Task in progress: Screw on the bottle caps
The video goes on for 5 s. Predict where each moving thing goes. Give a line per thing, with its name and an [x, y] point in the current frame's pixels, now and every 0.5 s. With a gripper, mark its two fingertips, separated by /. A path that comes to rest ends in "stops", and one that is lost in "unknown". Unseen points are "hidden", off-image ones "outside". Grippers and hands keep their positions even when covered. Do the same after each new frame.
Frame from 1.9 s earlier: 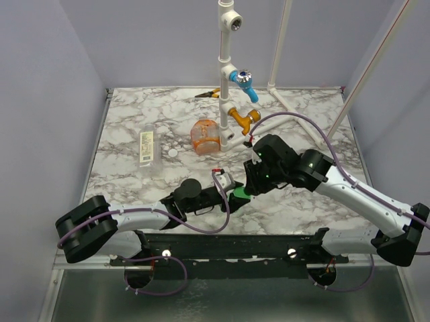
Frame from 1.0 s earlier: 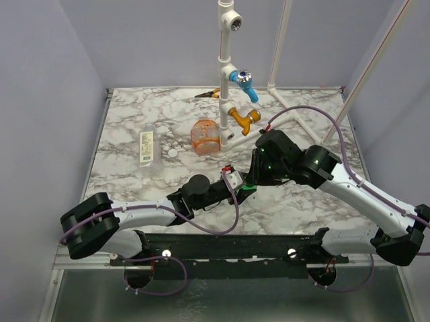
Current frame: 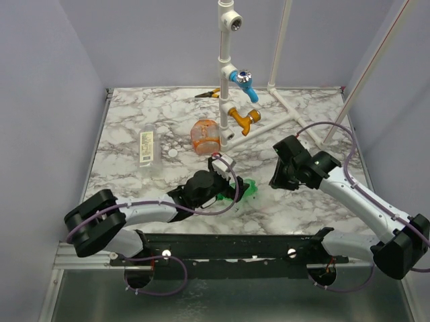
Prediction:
green plastic bottle: [239, 192] [237, 185] [240, 183] [246, 181] [252, 181] [255, 186] [260, 202] [247, 198] [236, 195] [235, 193] [240, 188]
robot's left gripper: [231, 170]/[249, 183] [208, 175]/[231, 175] [227, 160]/[234, 184] [238, 178]/[226, 197] [257, 171]/[242, 185] [262, 189]/[252, 196] [276, 201]/[270, 213] [248, 182]/[249, 201] [238, 184]/[237, 206] [239, 189]/[239, 199] [237, 185]/[241, 193]
robot's right gripper: [273, 184]/[279, 185] [265, 188]/[270, 189] [272, 185]/[277, 187] [277, 171]/[282, 173] [278, 171]/[283, 173] [278, 170]/[284, 172] [281, 169]/[287, 171] [281, 168]/[287, 169] [280, 168]/[286, 170] [280, 172]/[285, 174] [272, 162]/[278, 163]

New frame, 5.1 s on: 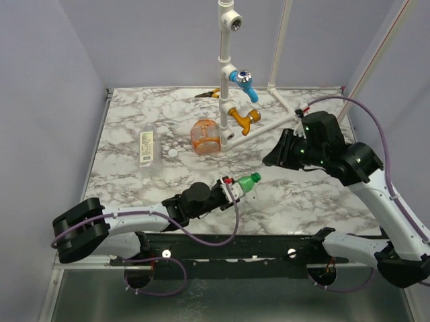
green plastic bottle: [241, 187] [231, 182] [234, 185] [234, 187] [239, 190] [240, 189] [244, 187] [245, 184] [244, 183] [246, 183] [250, 187]
green bottle cap: hidden [255, 160] [253, 168] [252, 172] [254, 177] [255, 178] [259, 176] [259, 173] [257, 171] [259, 171] [263, 176]
robot's left gripper: [239, 183]/[243, 191] [233, 177]/[239, 185] [237, 179]/[243, 187] [239, 180]/[245, 188] [242, 183]/[247, 192] [242, 183]/[248, 192] [248, 181]/[254, 189] [248, 178]/[254, 186] [246, 175]/[253, 183] [248, 177]/[254, 184] [252, 181]/[258, 189]
robot's right gripper: [266, 160]/[271, 161] [252, 157]/[257, 158] [250, 166]/[255, 167] [250, 170]/[255, 171] [251, 174]/[256, 175] [253, 176]/[258, 177] [257, 176]/[263, 177] [256, 172]/[262, 173] [254, 168]/[260, 170] [254, 169]/[261, 171] [247, 164]/[260, 169]

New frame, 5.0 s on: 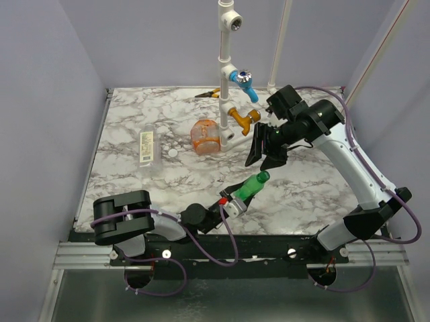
green plastic bottle: [251, 187] [251, 187] [241, 181] [233, 180] [232, 180] [233, 182] [234, 183] [235, 183] [235, 181] stops
green bottle cap: [264, 176] [263, 176] [251, 167] [239, 165] [236, 166] [238, 168] [238, 169] [239, 169] [241, 168] stops
robot's left gripper: [252, 181]/[258, 189] [252, 181]/[259, 190] [244, 176]/[251, 184] [235, 175]/[242, 183] [236, 176]/[242, 184] [236, 177]/[243, 185] [237, 178]/[244, 185] [238, 177]/[244, 185] stops
robot's right gripper: [247, 164]/[260, 169] [246, 157]/[263, 163] [253, 140]/[270, 142] [241, 159]/[255, 153] [238, 165]/[249, 159] [234, 168]/[242, 163] [236, 167]/[243, 164] [238, 167]/[244, 164] [240, 164]/[246, 163] [240, 163]/[249, 160] [238, 160]/[249, 157]

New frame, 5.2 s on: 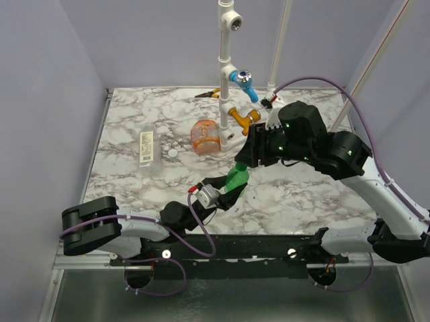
green plastic bottle: [236, 179] [236, 177] [236, 176] [236, 175] [237, 175] [238, 176] [236, 173] [235, 170] [234, 168] [235, 170] [238, 174]
green bottle cap: [241, 165] hidden hidden hidden hidden hidden hidden hidden [235, 149] [236, 149] hidden
robot's left gripper: [240, 174]/[247, 181] [240, 172]/[247, 179] [241, 171]/[248, 178] [240, 170]/[247, 177] [241, 170]/[247, 177] [242, 171]/[248, 178] [240, 169]/[247, 176] [238, 165]/[245, 172] [236, 163]/[242, 170] [237, 166]/[243, 174] [244, 170]/[249, 178]
robot's right gripper: [236, 157]/[248, 154] [235, 156]/[251, 148] [225, 150]/[241, 138] [222, 152]/[237, 139] [216, 158]/[231, 144] [214, 162]/[229, 147] [214, 161]/[229, 147] [217, 159]/[233, 145] [224, 161]/[239, 146] [228, 151]/[247, 142] [219, 154]/[238, 143]

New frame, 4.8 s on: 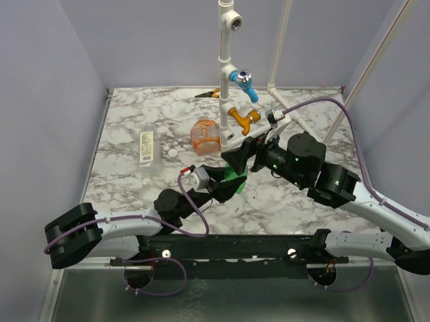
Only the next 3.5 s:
robot's right gripper: [223, 152]/[242, 142] [217, 155]/[235, 144] [220, 155]/[237, 144] [231, 157]/[248, 147] [228, 151]/[248, 144] [217, 154]/[235, 145] [241, 156]/[258, 147] [228, 155]/[247, 148]

